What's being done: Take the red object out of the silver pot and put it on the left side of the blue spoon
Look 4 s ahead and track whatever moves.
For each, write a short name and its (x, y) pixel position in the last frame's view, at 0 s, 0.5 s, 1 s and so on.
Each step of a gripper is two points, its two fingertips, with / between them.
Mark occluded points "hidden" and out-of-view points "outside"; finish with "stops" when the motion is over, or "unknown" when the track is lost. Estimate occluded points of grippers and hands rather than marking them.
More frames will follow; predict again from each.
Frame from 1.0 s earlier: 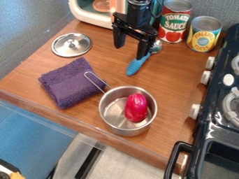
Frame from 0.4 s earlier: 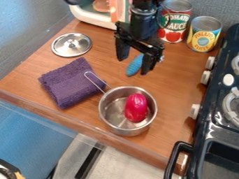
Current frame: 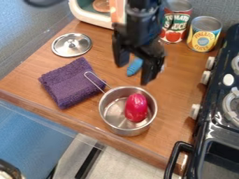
red egg-shaped object: (136, 108) (136, 108) (135, 107) (134, 97) (131, 61) (120, 35) (115, 43) (114, 45) (116, 46)
black robot gripper: (121, 66)/(145, 84) (116, 90)/(137, 110) (118, 100)/(139, 120) (122, 94)/(142, 111) (119, 62)/(140, 72) (109, 38)/(128, 44) (105, 44)/(123, 52) (102, 44)/(121, 53) (103, 39)/(123, 47)

